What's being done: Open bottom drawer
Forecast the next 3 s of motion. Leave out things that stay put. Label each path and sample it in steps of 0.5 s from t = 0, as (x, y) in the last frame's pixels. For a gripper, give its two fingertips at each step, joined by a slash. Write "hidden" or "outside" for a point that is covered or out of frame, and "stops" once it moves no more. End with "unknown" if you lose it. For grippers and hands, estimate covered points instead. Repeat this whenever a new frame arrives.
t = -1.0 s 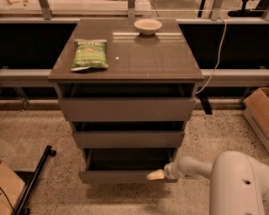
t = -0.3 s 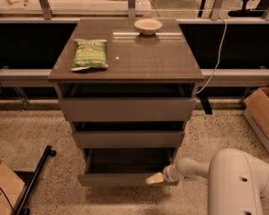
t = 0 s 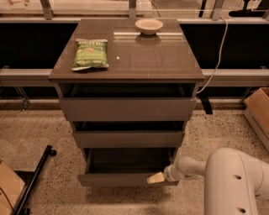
robot gripper: (148, 181)/(150, 178) (148, 181)/(150, 178) (148, 181)/(150, 178) (151, 180)/(153, 178) (155, 178)/(157, 177) stops

